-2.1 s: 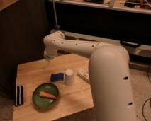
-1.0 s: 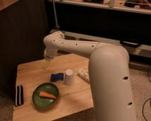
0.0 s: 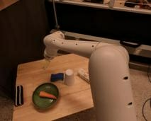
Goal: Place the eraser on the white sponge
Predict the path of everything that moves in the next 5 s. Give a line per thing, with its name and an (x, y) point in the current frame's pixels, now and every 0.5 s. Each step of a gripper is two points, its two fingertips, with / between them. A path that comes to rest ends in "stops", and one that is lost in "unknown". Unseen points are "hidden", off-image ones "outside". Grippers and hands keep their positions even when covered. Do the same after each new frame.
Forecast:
robot's right gripper: (43, 67)/(50, 55) (42, 67)/(49, 55) (30, 74)/(38, 61) (13, 84)/(22, 70) (10, 91)/(20, 77) (14, 95)/(25, 81) (14, 97)/(25, 83) (13, 99)/(24, 85) (12, 100)/(23, 87) (14, 99)/(22, 89) (18, 95)/(20, 92)

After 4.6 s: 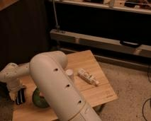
black eraser with white stripes: (21, 95) (21, 93) (21, 91) (21, 91) (19, 90) (18, 88) (19, 88) (18, 84) (12, 74) (21, 67) (29, 63)
robot's right gripper: (15, 99)/(22, 90) (18, 94)/(19, 93) (18, 94)/(19, 93) (18, 94)/(19, 93) (18, 94)/(18, 93) (13, 89)/(14, 89) (18, 91)/(18, 90) (16, 88)/(17, 87) (11, 77)/(12, 76) (22, 63)/(23, 62) (27, 64)/(27, 63)

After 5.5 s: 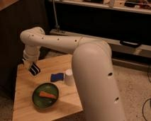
black eraser with white stripes: (31, 66) (36, 65) (45, 66) (48, 66) (49, 67) (50, 70) (51, 73) (52, 74) (54, 75) (55, 76) (55, 76)
robot's right gripper: (29, 66)/(30, 66) (34, 66)/(34, 66) (44, 67)/(45, 66) (48, 67)/(48, 66) (47, 67)/(48, 67) (50, 70)/(51, 70) (49, 72)/(50, 72) (52, 73)/(52, 73) (52, 75)/(52, 74) (53, 76)/(53, 76) (54, 76)/(55, 75)

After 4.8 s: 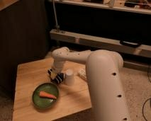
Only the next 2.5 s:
robot's right gripper: (54, 76)/(54, 76) (54, 76)/(55, 75) (53, 77)/(57, 74) (50, 79)/(60, 72) (50, 79)/(60, 72) (50, 77)/(62, 71)

